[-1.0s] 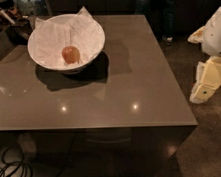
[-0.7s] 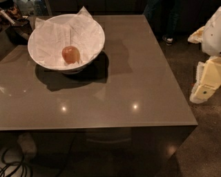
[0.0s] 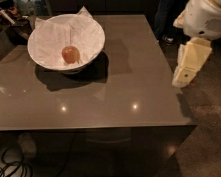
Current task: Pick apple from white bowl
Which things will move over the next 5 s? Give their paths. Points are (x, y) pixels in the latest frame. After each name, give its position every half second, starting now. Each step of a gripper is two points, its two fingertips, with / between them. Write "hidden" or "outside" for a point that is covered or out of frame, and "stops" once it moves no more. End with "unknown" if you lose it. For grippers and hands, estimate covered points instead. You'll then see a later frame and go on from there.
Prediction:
robot gripper with yellow fingers: (177, 85)/(174, 25) (158, 72)/(155, 13) (147, 66)/(147, 9) (132, 58)/(133, 4) (129, 52)/(131, 1) (114, 49)/(115, 2) (98, 45)/(98, 3) (88, 45)/(88, 7) (79, 46)/(77, 10) (78, 46)/(76, 12) (76, 49)/(74, 17)

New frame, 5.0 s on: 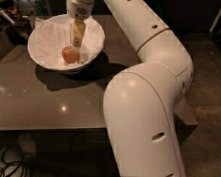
robot gripper with yellow fingers: (76, 49)/(74, 17) (74, 51)/(72, 22) (73, 52)/(70, 25) (72, 54)/(70, 28) (72, 56)/(69, 31) (72, 57)/(69, 33) (72, 60)/(69, 37) (72, 62)/(70, 39) (73, 64)/(70, 41) (73, 65)/(71, 44) (72, 64)/(71, 47)

